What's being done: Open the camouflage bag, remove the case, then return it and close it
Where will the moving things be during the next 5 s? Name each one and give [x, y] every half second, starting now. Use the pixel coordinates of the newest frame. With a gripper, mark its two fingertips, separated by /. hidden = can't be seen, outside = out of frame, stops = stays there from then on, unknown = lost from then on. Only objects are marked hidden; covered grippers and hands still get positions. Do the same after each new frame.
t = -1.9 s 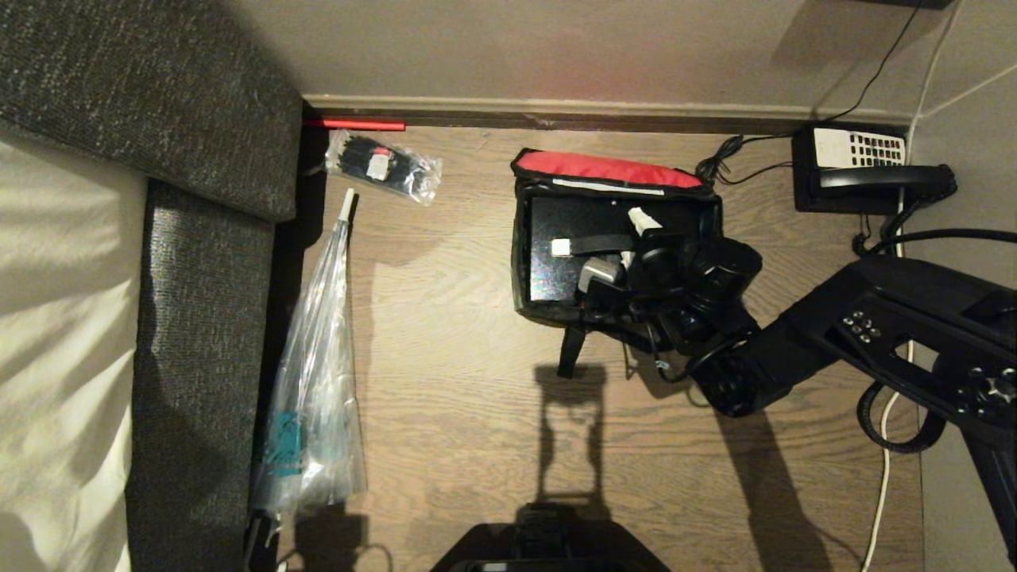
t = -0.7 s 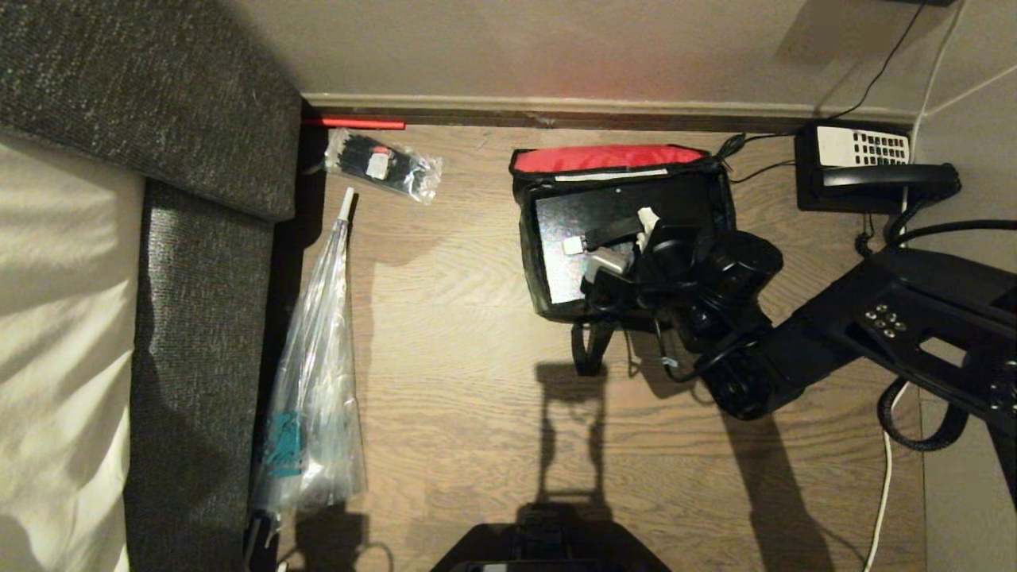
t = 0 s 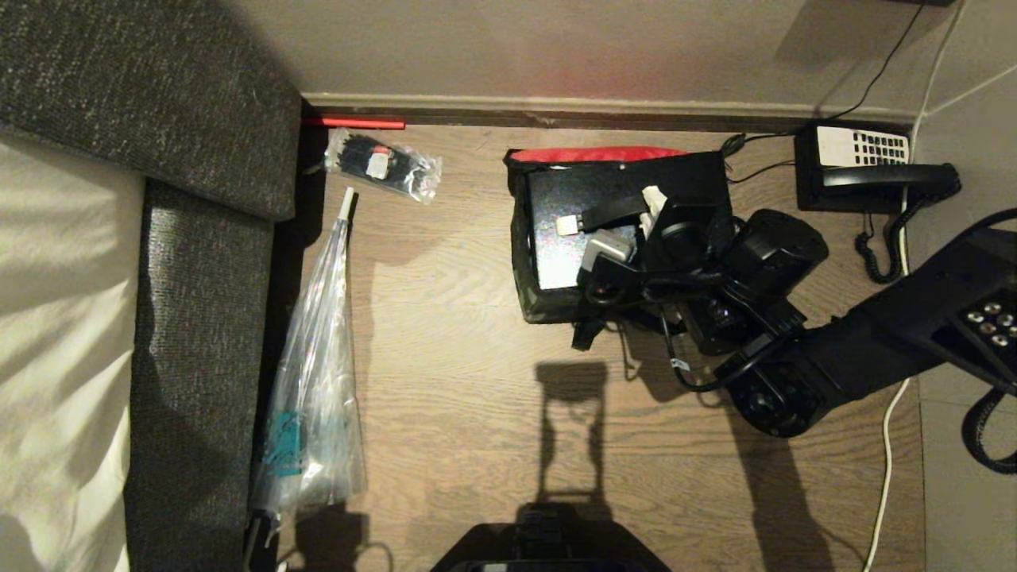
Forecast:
robot's right gripper: [645, 168]/[649, 159] [648, 174]/[652, 165] [650, 165]/[653, 156] [647, 147]/[648, 145] [649, 192]/[650, 190] [643, 242]/[654, 202] [640, 257]/[657, 206] [627, 249]/[648, 194] [626, 229]/[650, 174] [627, 220]/[651, 166] [623, 215]/[647, 163]

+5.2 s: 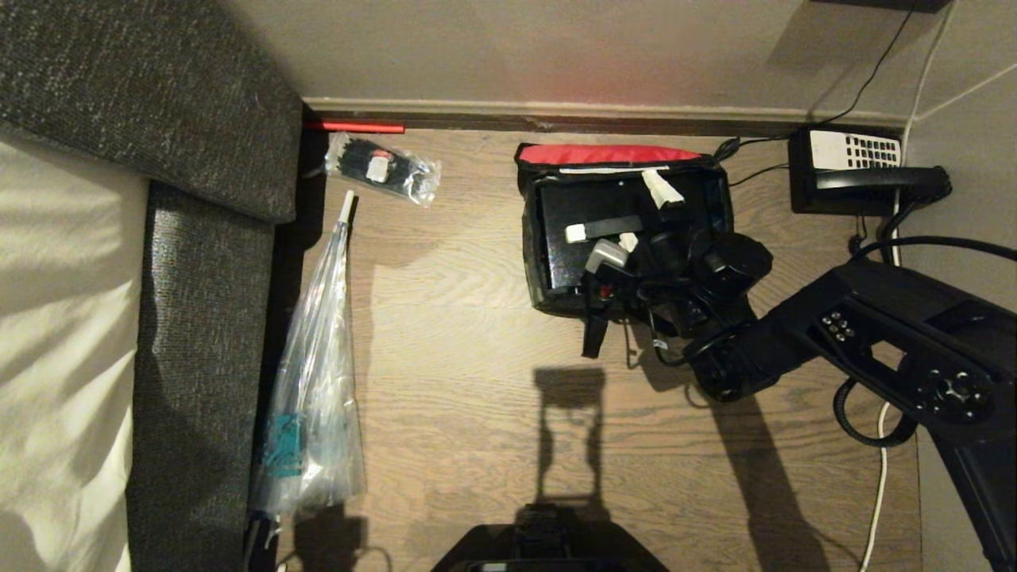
black case with handle: [628, 240] [628, 240] [629, 238] [635, 241] [623, 237] [626, 226] [632, 214] [632, 210] [624, 218] [617, 228] [610, 239]
robot's right gripper: [621, 219]/[645, 168] [626, 213]/[633, 199] [629, 206]/[631, 202] [632, 198]/[634, 194] [624, 181]/[626, 176] [629, 157]/[631, 153] [640, 144]/[642, 139] [638, 139]/[641, 134] [627, 154]/[630, 148] [614, 167]/[616, 162] [604, 188]/[606, 183]

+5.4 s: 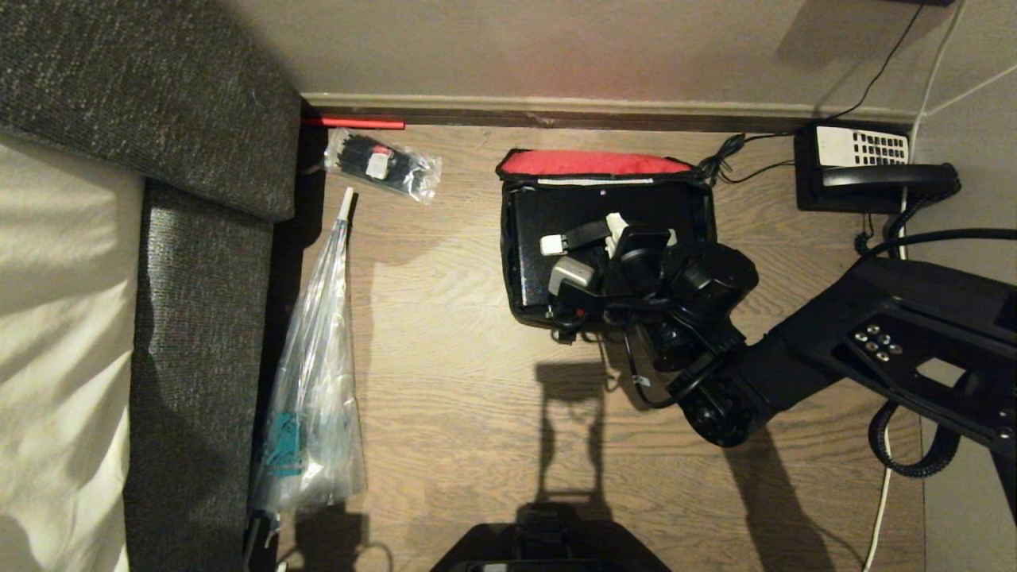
black case with handle: [604, 248] [603, 252] [606, 247] [609, 241] [611, 232] [621, 218] [641, 202] [670, 190] [717, 173] [781, 157] [810, 158]
robot's right gripper: [603, 194]/[605, 189] [600, 201]/[601, 196] [605, 191]/[606, 186] [609, 180]/[610, 175] [609, 167]/[610, 162] [628, 142]/[629, 136] [650, 106]/[652, 99] [697, 85]/[700, 77] [769, 63]/[773, 54] [862, 53]/[867, 45] [920, 56]/[926, 48]

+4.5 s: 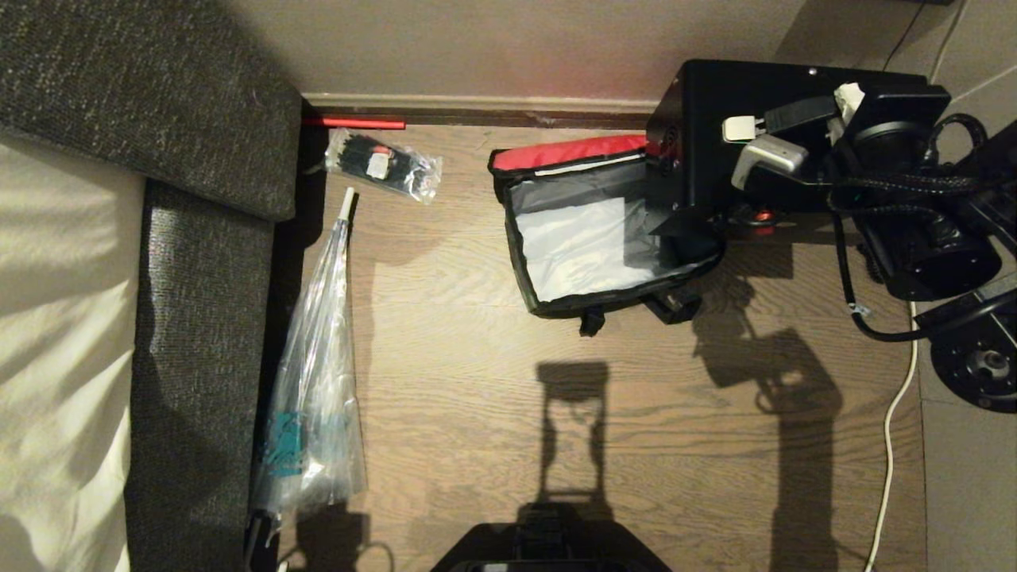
camouflage bag with red-lined lid: [609, 226] [609, 226] [609, 226] [609, 226] [607, 226] [606, 226] [600, 227] [586, 230] [575, 230] [565, 230] [561, 230]
black case with handle: [785, 156] [812, 158] [839, 160] [864, 163] [850, 174] [836, 184] [817, 194] [795, 200] [780, 207] [767, 214] [763, 222]
robot's right gripper: [867, 53]/[872, 45] [924, 56]/[930, 48] [976, 61]/[981, 53] [1008, 69]/[1014, 61] [1008, 89]/[1013, 82] [961, 120]/[965, 114] [911, 129]/[915, 123] [876, 136]/[880, 129] [865, 144]/[869, 138] [845, 151]/[848, 144] [835, 163]/[838, 157]

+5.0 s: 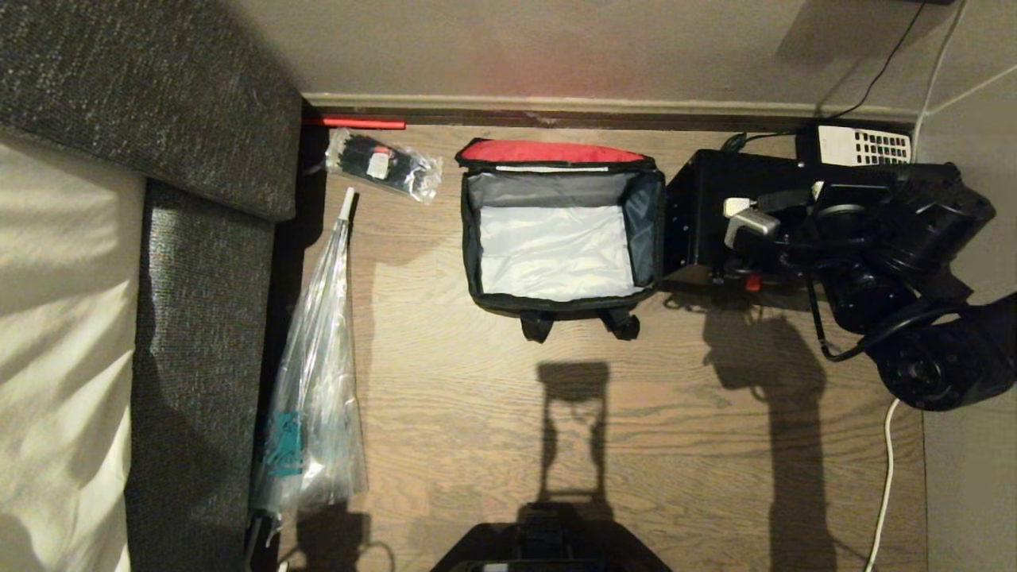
black case with handle: [763, 222] [758, 231] [753, 241] stops
robot's right gripper: [835, 163]/[838, 157] [815, 177]/[817, 172] [797, 203]/[810, 173] [795, 237]/[816, 184] [832, 224]/[852, 186] [962, 225]/[965, 223] outside outside outside stops

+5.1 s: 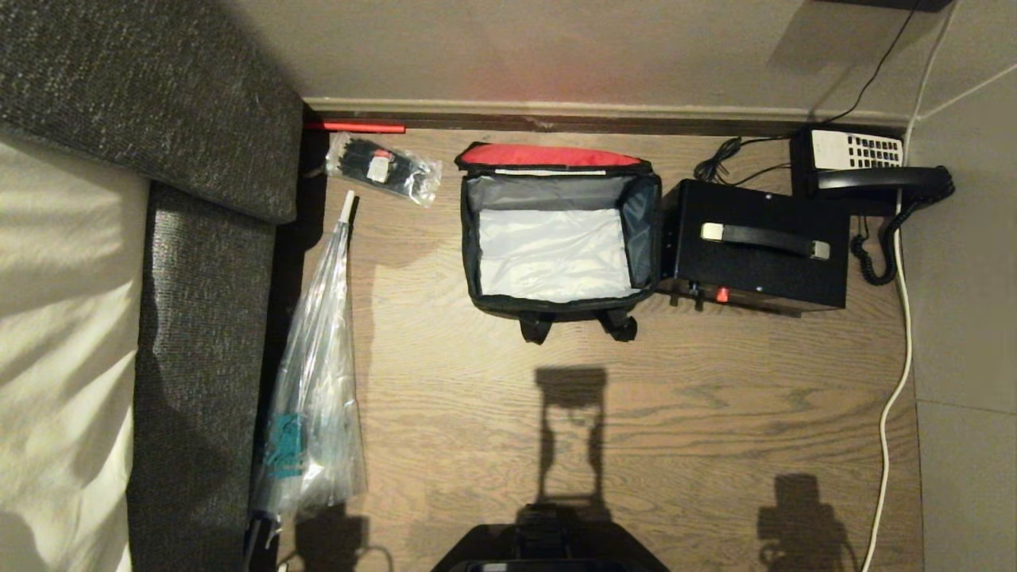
robot's right gripper: outside outside [959, 366]/[969, 363] [811, 306]/[853, 272] [833, 262]/[871, 196] [827, 242]/[887, 179] [791, 258]/[854, 201] [773, 251]/[826, 191] [765, 242]/[817, 184] [767, 238]/[818, 184] [761, 242]/[811, 191]

